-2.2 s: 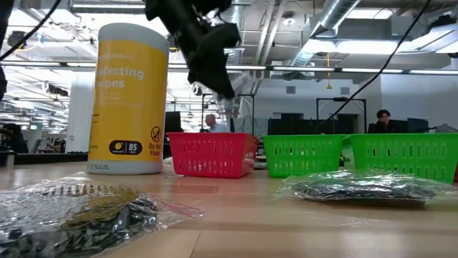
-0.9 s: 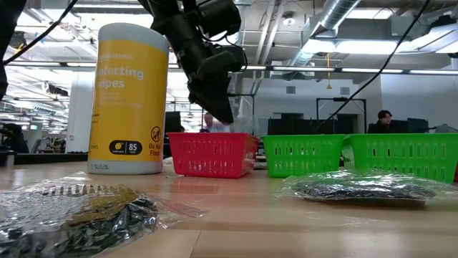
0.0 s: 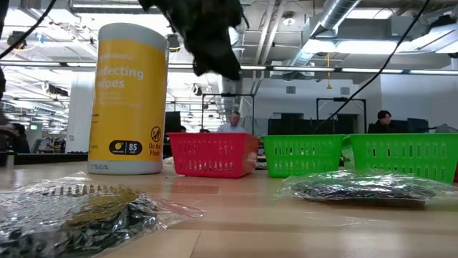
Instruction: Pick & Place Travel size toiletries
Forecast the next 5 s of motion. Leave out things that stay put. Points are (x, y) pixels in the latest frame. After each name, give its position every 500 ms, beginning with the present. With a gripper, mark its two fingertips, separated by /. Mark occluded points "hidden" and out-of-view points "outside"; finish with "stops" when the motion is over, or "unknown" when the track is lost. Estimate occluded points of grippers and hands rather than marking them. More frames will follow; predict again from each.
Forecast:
robot's left gripper: (239, 76)/(240, 70) (224, 6)/outside (163, 11)/outside (78, 91)/(64, 73) (45, 92)/(28, 73) (34, 150)/(13, 138) (72, 147)/(61, 137) (64, 178)/(51, 162) (76, 187)/(68, 168) (87, 203)/(79, 188) (74, 204)/(74, 204)
robot's right gripper: outside outside (333, 8)/(333, 8) (334, 8)/(334, 8) (334, 7)/(334, 7) (338, 4)/(338, 4) stops

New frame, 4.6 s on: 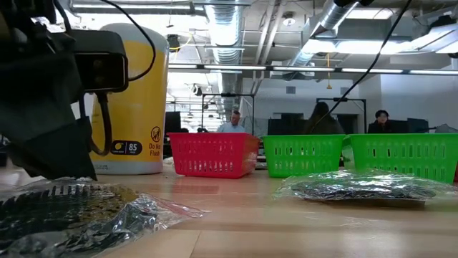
black item in clear bag: (75, 219) (66, 218) (107, 161) (196, 49) (217, 4) hidden hidden (213, 1) (224, 1) (247, 7) (288, 34)
robot's left gripper: (83, 205)/(76, 193) (74, 197)/(74, 197) (147, 59)/(147, 59) outside outside outside outside outside outside outside outside
robot's right gripper: (338, 4)/(338, 4) (338, 4)/(338, 4) (338, 4)/(338, 4) outside outside outside outside outside outside outside (294, 23)/(294, 24)

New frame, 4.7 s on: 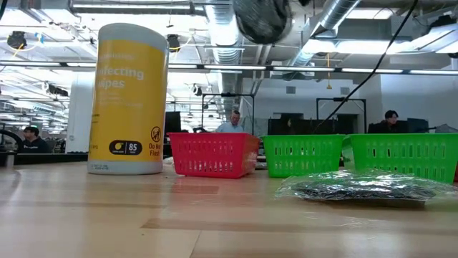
black item in clear bag: (262, 11) (305, 49) (348, 86) (376, 116) (372, 128) (370, 130) (369, 133) (369, 134) (364, 140) (362, 146) (362, 146)
robot's right gripper: outside (311, 34)/(311, 34) (346, 86)/(346, 86) (366, 106)/(366, 106) (367, 122)/(367, 122) (362, 121)/(363, 120) (363, 124)/(364, 122) (362, 127)/(364, 119) (358, 104)/(359, 101) (376, 80)/(362, 89) (394, 114)/(371, 118)

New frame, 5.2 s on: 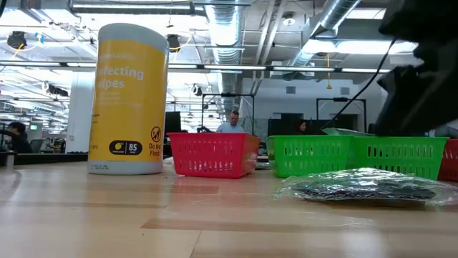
grey eye mask in clear bag: (365, 188) (364, 188) (364, 186) (365, 178) (359, 134) (363, 115) (366, 96) (368, 88) (374, 95) (382, 117) (386, 138)
robot's right gripper: (404, 132)/(377, 135) (423, 194)/(387, 181) (406, 196)/(403, 194) (408, 169)/(408, 169) (382, 90)/(382, 90) (376, 51)/(376, 51) (379, 43)/(379, 43) (385, 54)/(385, 54) (383, 52)/(383, 52) (388, 81)/(388, 81) (381, 97)/(380, 97)

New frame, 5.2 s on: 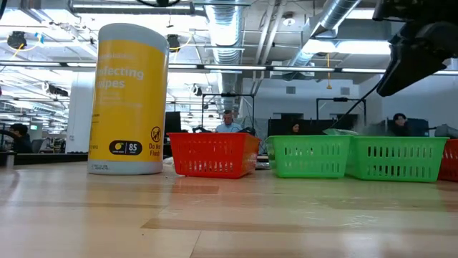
white vanity pack: (172, 162) (172, 162) (172, 162) (172, 162) (172, 162) (172, 162) (172, 162) (172, 162) (172, 161) (175, 151) (186, 111)
robot's left gripper: outside (213, 30)/(214, 28) (200, 66)/(201, 65) (190, 113)/(192, 112) (185, 138)/(186, 138) (178, 147)/(183, 146) (174, 159)/(178, 158) (172, 159)/(176, 159) (175, 158)/(175, 158) (176, 147)/(176, 147) (179, 109)/(179, 109)
robot's right gripper: (379, 96)/(377, 94) (358, 89)/(358, 84) (346, 90)/(349, 86) (345, 91)/(348, 86) (344, 90)/(347, 86) (344, 90)/(346, 85) (343, 89)/(345, 85) (342, 89)/(345, 85) (342, 89)/(345, 85) (342, 89)/(345, 85) (332, 87)/(337, 85)

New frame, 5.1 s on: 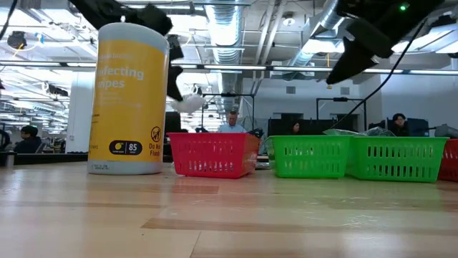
white vanity pack: (188, 103) (195, 84) (203, 63) (210, 39) (220, 25) (239, 29) (239, 27) (243, 28) (259, 45) (277, 66) (296, 97)
yellow disinfecting wipes canister: (129, 99) (116, 95) (107, 93) (104, 92) stops
robot's left gripper: (182, 101)/(182, 101) (192, 80)/(192, 80) (195, 58)/(195, 58) (203, 31)/(203, 31) (213, 22)/(213, 22) (230, 24)/(230, 24) (230, 22)/(230, 22) (228, 17)/(229, 18) (223, 10)/(225, 12) (223, 3)/(224, 4) outside
robot's right gripper: (327, 84)/(333, 83) (286, 52)/(295, 58) (258, 14)/(265, 29) (243, 8)/(250, 25) outside/(246, 12) outside/(246, 15) (244, 7)/(244, 7) (246, 25)/(246, 25) (257, 20)/(257, 20) (272, 40)/(272, 40) (290, 71)/(290, 71)

